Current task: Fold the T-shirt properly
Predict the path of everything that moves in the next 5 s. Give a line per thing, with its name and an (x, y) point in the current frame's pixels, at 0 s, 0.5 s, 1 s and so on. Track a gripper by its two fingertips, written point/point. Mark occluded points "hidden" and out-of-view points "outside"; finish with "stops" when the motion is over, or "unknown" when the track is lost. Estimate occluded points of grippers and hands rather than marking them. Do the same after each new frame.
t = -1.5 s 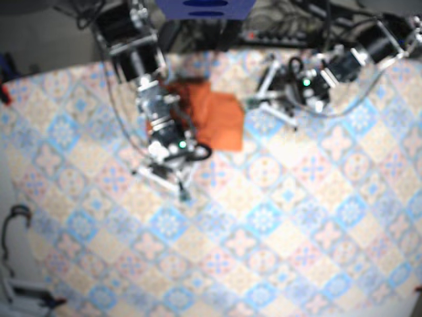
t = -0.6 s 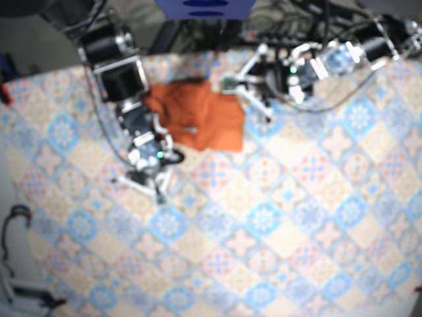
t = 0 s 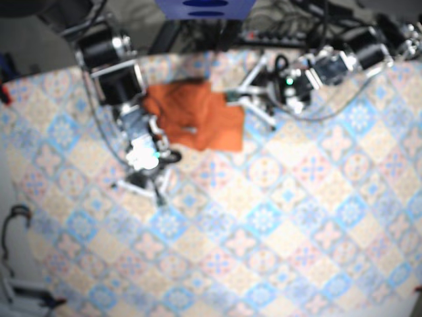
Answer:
orange T-shirt: (196, 116) (196, 116) (196, 116) (196, 116) (196, 116) (196, 116) (196, 116) (198, 118) (203, 121) (213, 128) (221, 137)
robot's left gripper: (262, 92)/(261, 88) (261, 98)/(261, 94) (263, 106)/(263, 102) (269, 121)/(267, 117) (268, 125)/(267, 121) (247, 90)/(246, 86) (243, 107)/(243, 103) (251, 125)/(251, 121) (247, 141)/(247, 137) (247, 151)/(246, 147) (237, 158)/(236, 154)
robot's right gripper: (149, 171)/(142, 174) (148, 166)/(142, 169) (139, 147)/(132, 150) (140, 140)/(134, 143) (137, 134)/(132, 137) (136, 136)/(131, 139) (137, 135)/(132, 138) (141, 117)/(136, 121) (155, 111)/(149, 114) (180, 105)/(176, 110) (189, 110)/(185, 116)

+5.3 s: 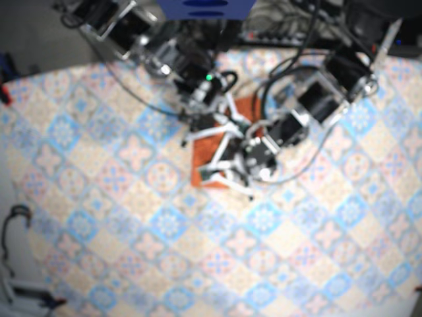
orange T-shirt: (226, 142) (225, 142) (217, 143) (225, 142) stops
robot's left gripper: (237, 163)/(236, 160) (240, 162)/(239, 158) (240, 163)/(239, 159) (237, 164)/(236, 161) (237, 165)/(236, 161) (237, 164)/(235, 161) (240, 165)/(239, 161) (248, 205)/(246, 201) (283, 200)/(281, 196) (323, 196)/(320, 193) (370, 133)/(367, 130)
robot's right gripper: (204, 115)/(200, 121) (200, 116)/(196, 121) (180, 127)/(176, 132) (198, 110)/(194, 115) (199, 123)/(195, 129) (184, 119)/(180, 124) (170, 120)/(166, 124) (149, 133)/(144, 137) (110, 146)/(104, 149) (51, 135)/(45, 137) (22, 52)/(17, 56)

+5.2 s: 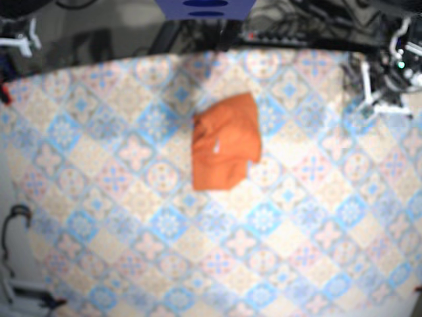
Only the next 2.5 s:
robot's left gripper: (375, 103)/(373, 100) (364, 40)/(361, 37) outside (308, 18)/(306, 16) (265, 42)/(262, 41) (255, 43)/(252, 42)
robot's right gripper: (8, 38)/(3, 42) outside outside outside outside (177, 10)/(172, 9)

